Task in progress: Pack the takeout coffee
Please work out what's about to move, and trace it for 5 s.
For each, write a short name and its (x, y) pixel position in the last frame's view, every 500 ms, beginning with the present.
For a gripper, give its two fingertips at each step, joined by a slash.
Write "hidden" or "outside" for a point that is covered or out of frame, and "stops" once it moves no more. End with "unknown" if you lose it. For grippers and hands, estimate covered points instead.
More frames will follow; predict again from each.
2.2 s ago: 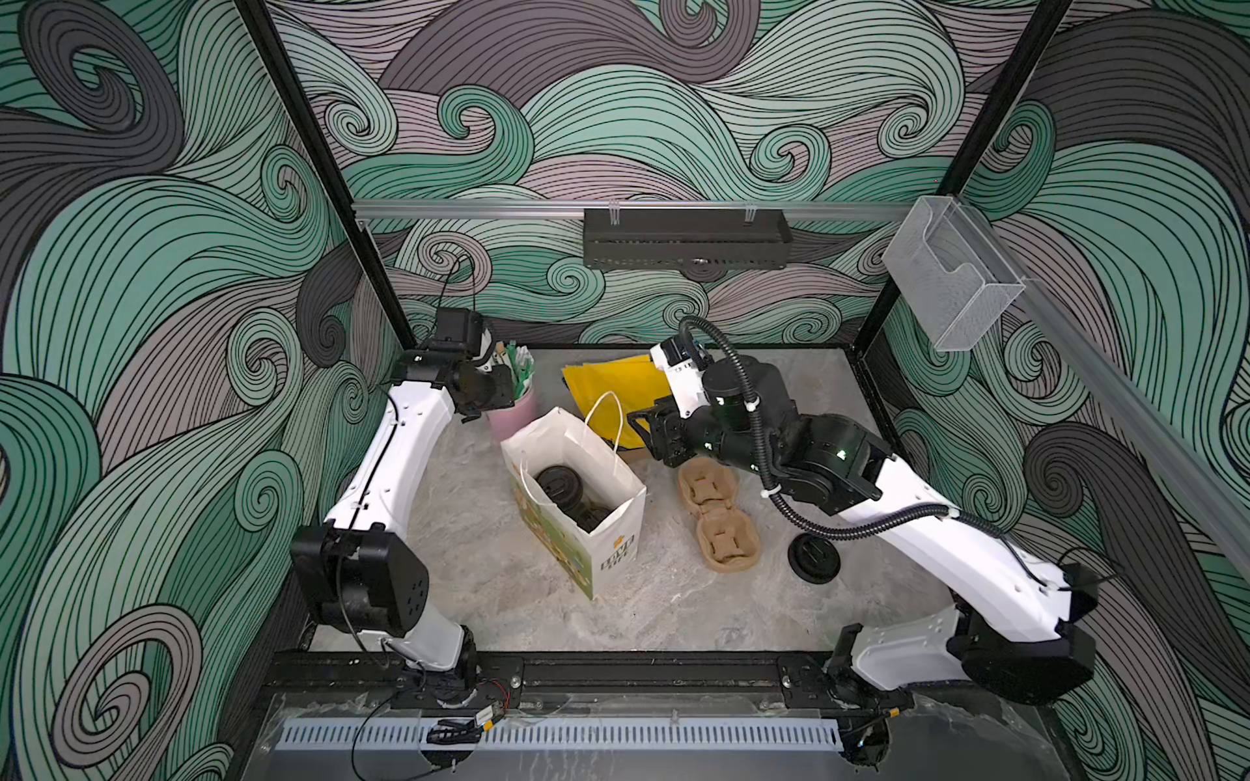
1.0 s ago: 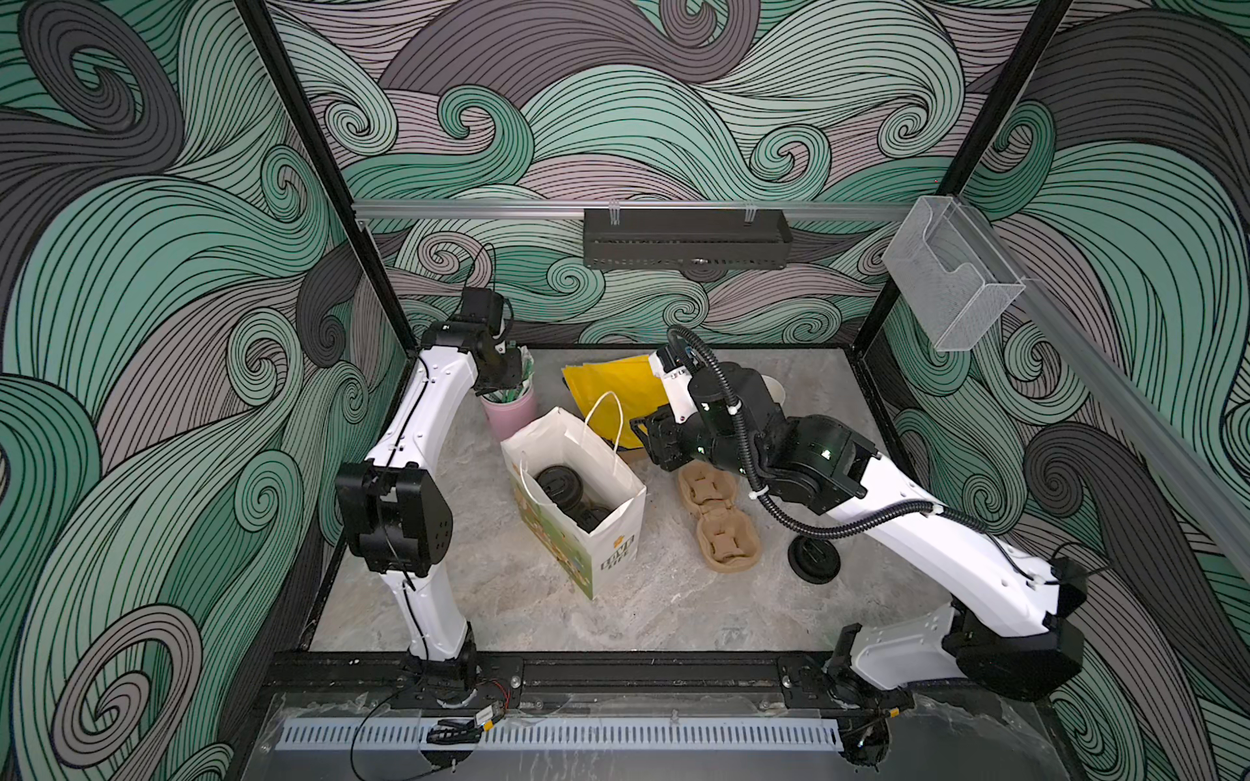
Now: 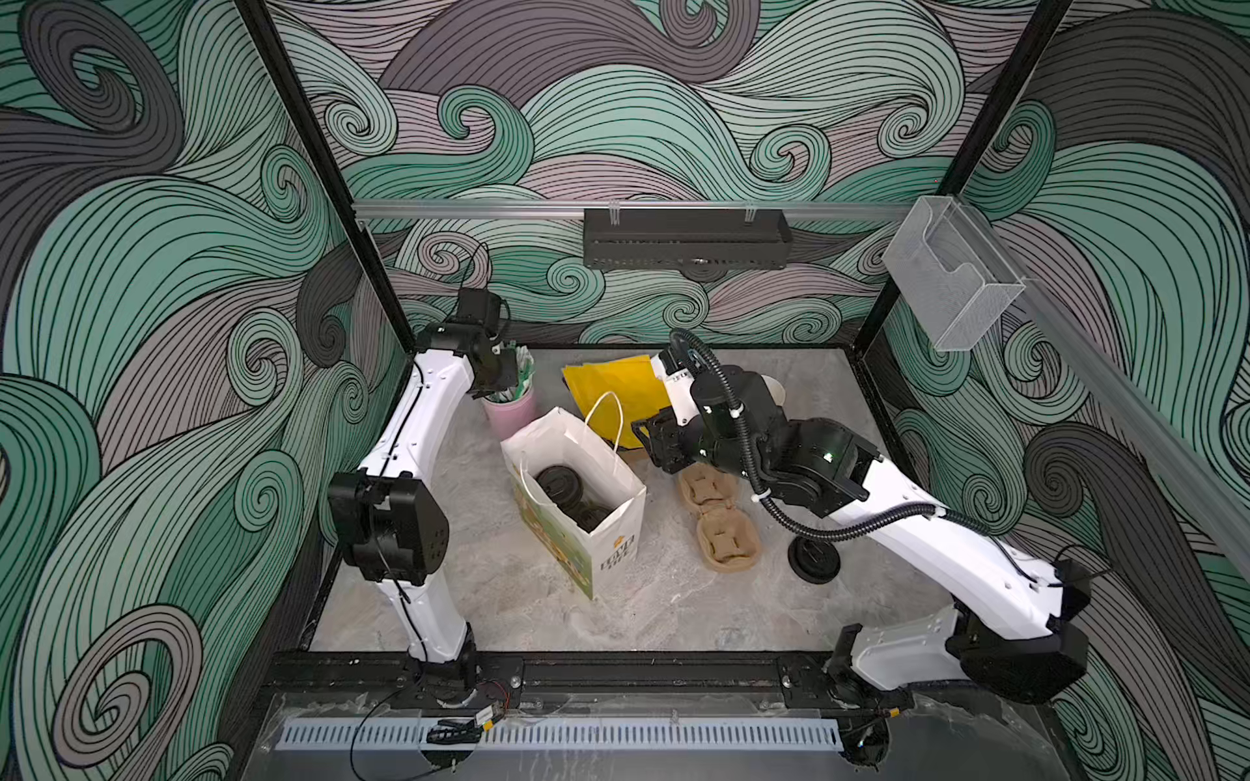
green wrapped straw: (506, 379) (506, 379) hidden hidden (514, 373) (510, 400) (510, 410) (557, 410) (564, 468) (564, 488) hidden
robot's left gripper: (493, 380)/(501, 379) (496, 382)/(498, 382) (477, 358)/(479, 358) (445, 320)/(447, 320) (508, 361)/(510, 361) (525, 393)/(526, 393) (518, 399)/(530, 398) (399, 416)/(435, 392) (400, 449)/(430, 416) stops
robot's right gripper: (633, 426)/(660, 414) (635, 426)/(662, 415) (643, 424)/(671, 412) (632, 417)/(657, 399) (557, 421)/(572, 385) (536, 423)/(544, 395) (540, 413)/(541, 410) (551, 417)/(552, 415) (549, 443)/(551, 442) (553, 486)/(558, 483) (541, 488)/(560, 476)

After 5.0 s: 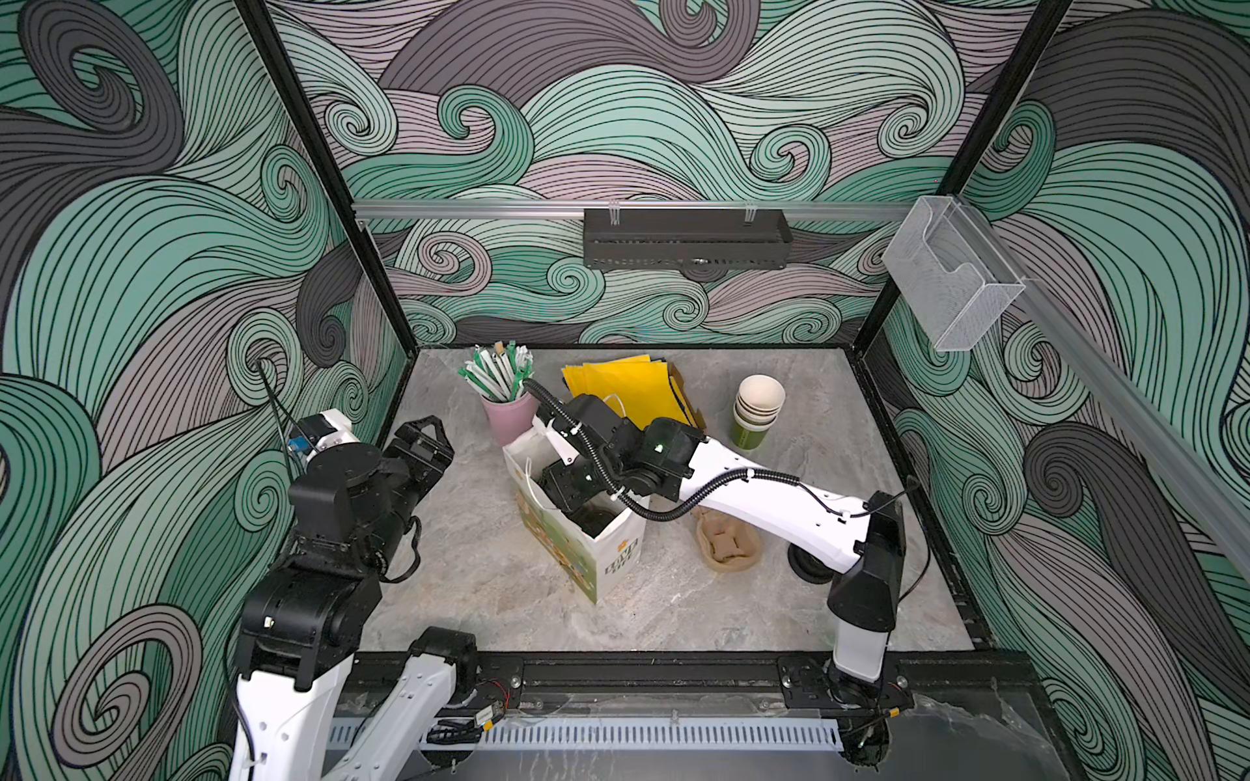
robot's left gripper: (408, 453)/(437, 419) (412, 435)/(444, 406) (438, 420)/(470, 393) (460, 414)/(492, 388) (457, 408)/(488, 383) (439, 407)/(471, 380) (436, 420)/(469, 393) (436, 418)/(469, 391) (436, 416)/(468, 390) (433, 413)/(465, 386) (427, 429)/(458, 401)
robot's right gripper: (541, 489)/(560, 478) (604, 433)/(628, 417) (743, 428)/(768, 432) (700, 435)/(724, 438) (655, 379)/(677, 382) (634, 364)/(654, 369) (609, 397)/(626, 388) (588, 419)/(605, 403) (592, 422)/(603, 411) (619, 422)/(621, 420) (631, 446)/(635, 440)

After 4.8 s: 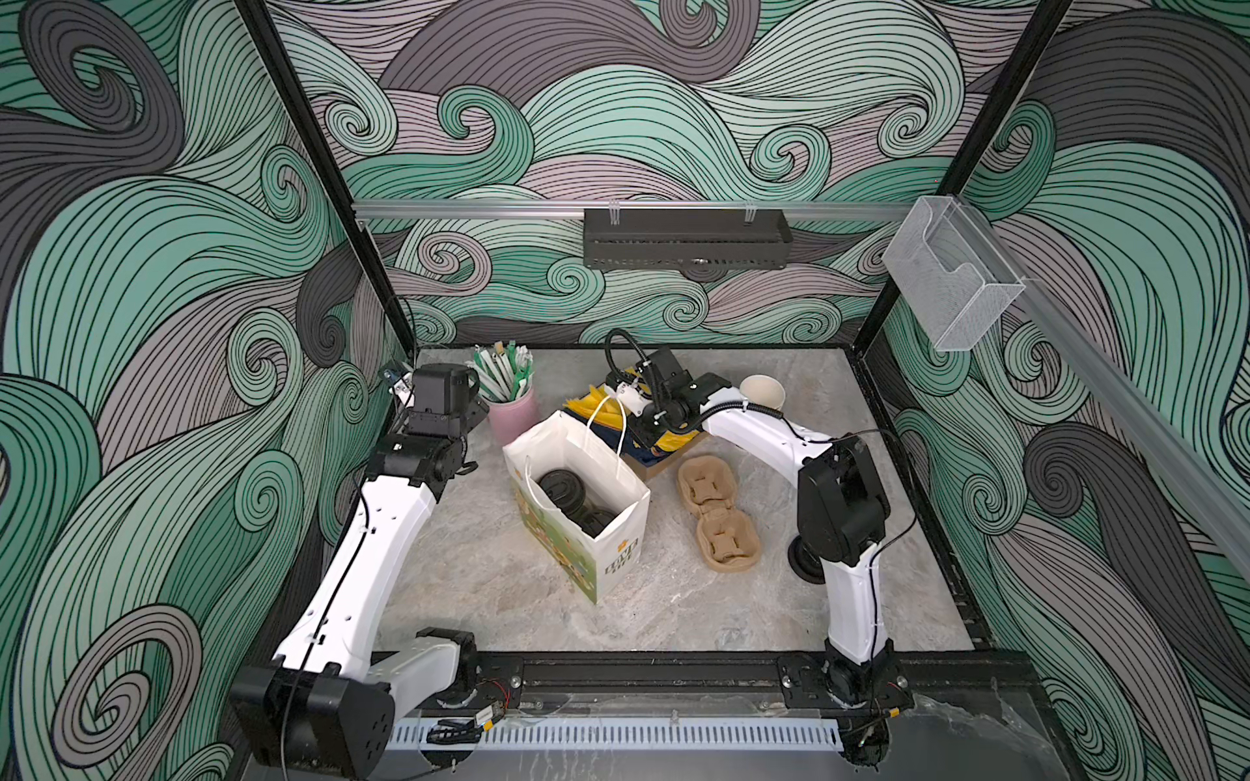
robot's left gripper: (431, 421)/(462, 393) (429, 430)/(460, 402) (431, 422)/(463, 395) (426, 418)/(460, 391) (420, 409)/(454, 382) (416, 403)/(448, 375) (421, 407)/(451, 378) (423, 408)/(451, 379) (424, 409)/(452, 379) (424, 409)/(452, 380) (417, 395)/(449, 368)
robot's right gripper: (626, 432)/(629, 429) (616, 445)/(635, 430) (606, 424)/(626, 419) (638, 438)/(657, 425) (664, 481)/(666, 464) (665, 468)/(666, 454) (665, 461)/(666, 446) (664, 464)/(665, 447) (658, 455)/(660, 442) (648, 449)/(650, 439) (651, 429)/(651, 427)

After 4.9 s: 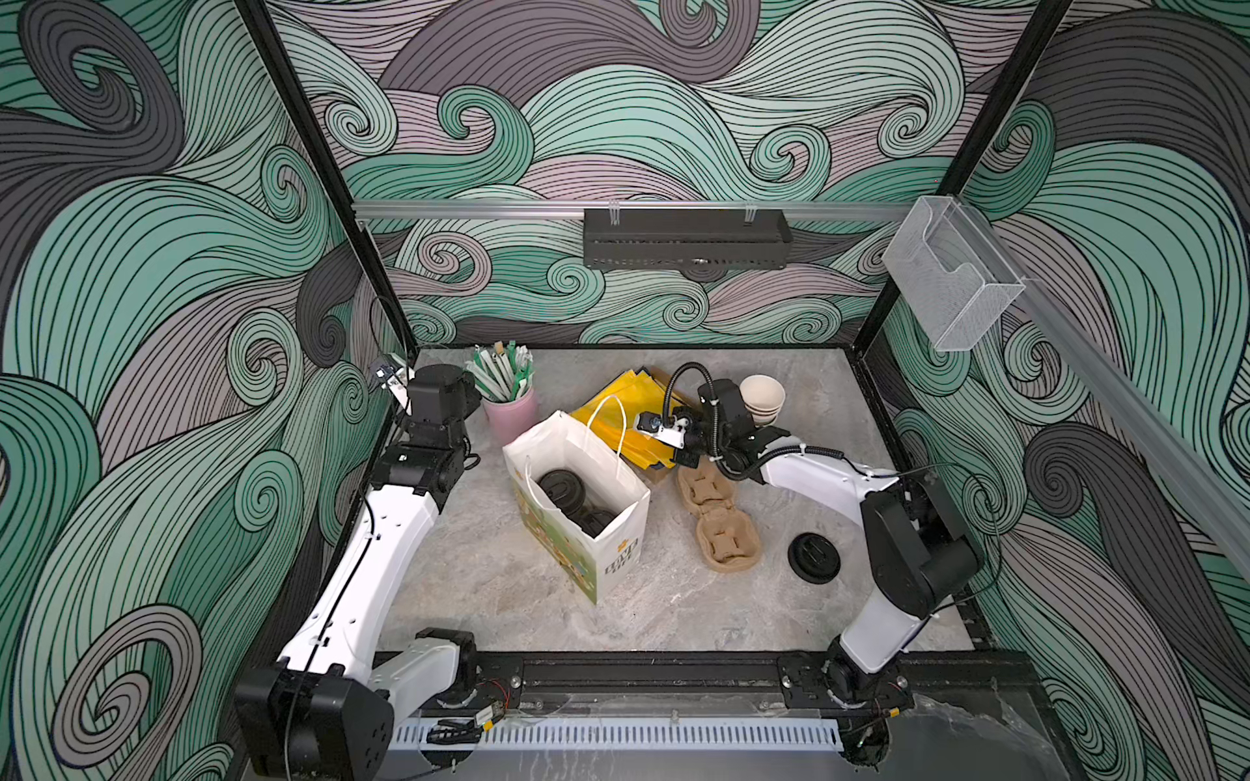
yellow napkin: (637, 412) (650, 396) (690, 398) (724, 418) (748, 428) (741, 401) (722, 444) (720, 470) (724, 469) (745, 450) (752, 443)
robot's left gripper: (419, 402)/(449, 374) (487, 285)/(530, 287) (651, 320)/(677, 359) (707, 380)/(719, 418) (727, 398)/(727, 399) (728, 342)/(729, 344) (737, 407)/(738, 409) (749, 433)/(749, 435) (755, 429)/(755, 430) (653, 333)/(686, 358) (654, 375)/(680, 413)
robot's right gripper: (650, 436)/(650, 434) (672, 360)/(673, 359) (727, 359)/(728, 357) (763, 387)/(764, 385) (775, 417)/(785, 395) (798, 488)/(828, 439) (751, 484)/(773, 427) (740, 495)/(759, 430) (735, 483)/(736, 472) (759, 469)/(760, 468) (754, 455)/(755, 453)

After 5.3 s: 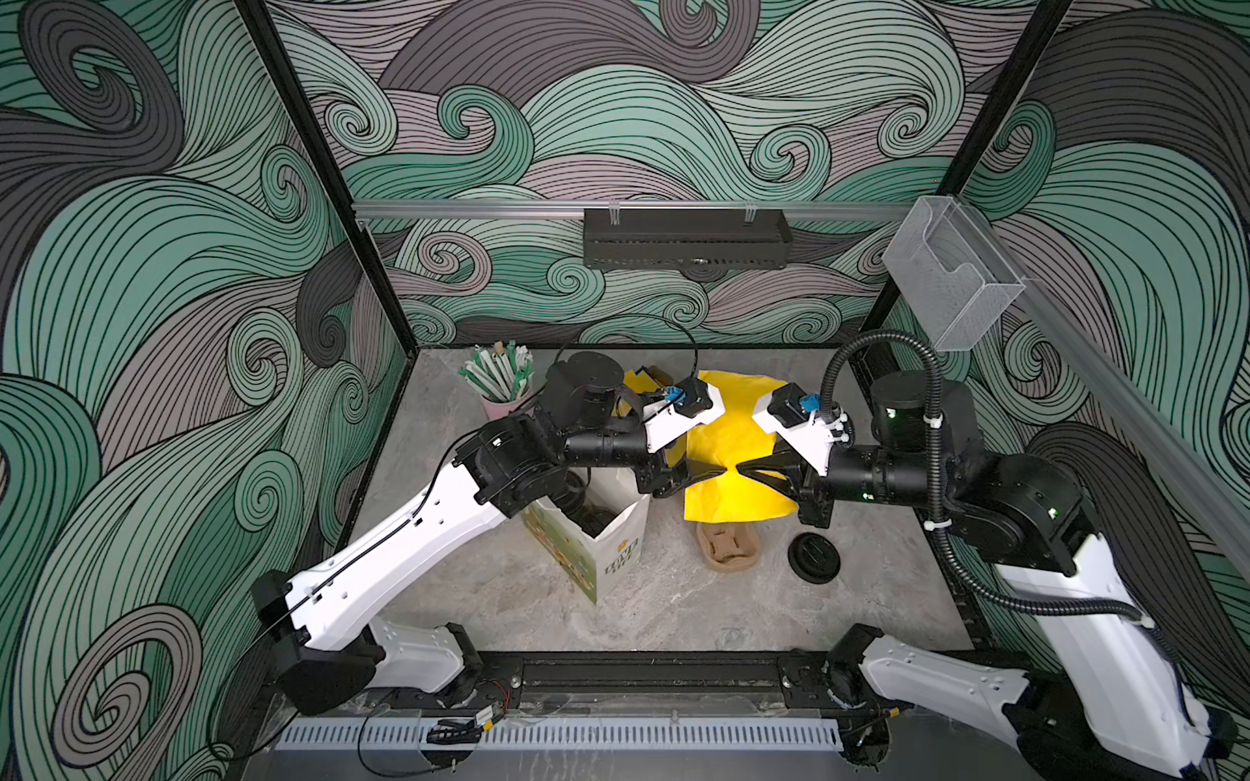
yellow napkin: (742, 447) (730, 465) (730, 471) (723, 490) (725, 488) (653, 475) (582, 463) (578, 488) (585, 503) stops
robot's left gripper: (709, 421)/(722, 470) (723, 466)/(724, 477) (715, 481)/(715, 483) (712, 494)/(712, 497) (698, 457)/(706, 509) (441, 379)/(497, 385) (411, 436)/(456, 422) (399, 442)/(444, 428) (398, 441)/(446, 428) (424, 417)/(477, 414) (476, 369)/(533, 379)
robot's right gripper: (738, 468)/(738, 466) (726, 462)/(727, 460) (786, 495)/(798, 444) (732, 492)/(735, 455) (746, 473)/(746, 470) (664, 435)/(665, 433) (599, 446)/(600, 445) (573, 473)/(574, 472) (553, 499)/(572, 485) (569, 505)/(593, 470) (697, 369)/(733, 362)

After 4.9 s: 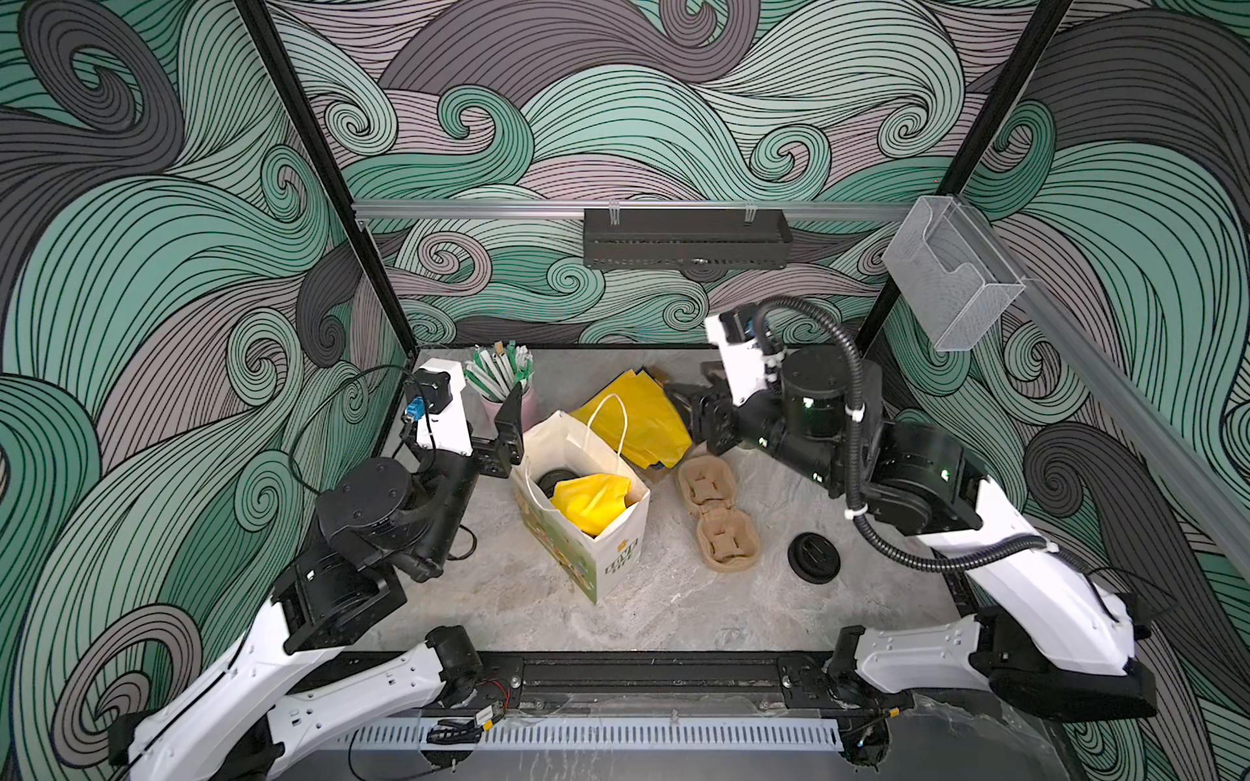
yellow napkin: (643, 418) (643, 418) (643, 418) (639, 418) (639, 418) (637, 416) (640, 405) (656, 375) (707, 381) (723, 371) (719, 379)
robot's left gripper: (467, 376)/(523, 386) (512, 355)/(566, 362) (501, 349)/(555, 351) (500, 350)/(554, 351) (500, 349)/(554, 350) (499, 348)/(553, 349) (524, 323)/(578, 333) (591, 322)/(635, 353) (679, 323)/(713, 380) (708, 376)/(717, 390) (714, 378)/(716, 380)
robot's right gripper: (662, 390)/(696, 371) (669, 411)/(699, 410) (668, 479)/(689, 460) (664, 476)/(678, 454) (667, 463)/(676, 446) (666, 453)/(667, 452) (671, 413)/(672, 412) (696, 351)/(698, 350) (743, 349)/(744, 348) (752, 348)/(754, 346) (762, 353)/(795, 327)

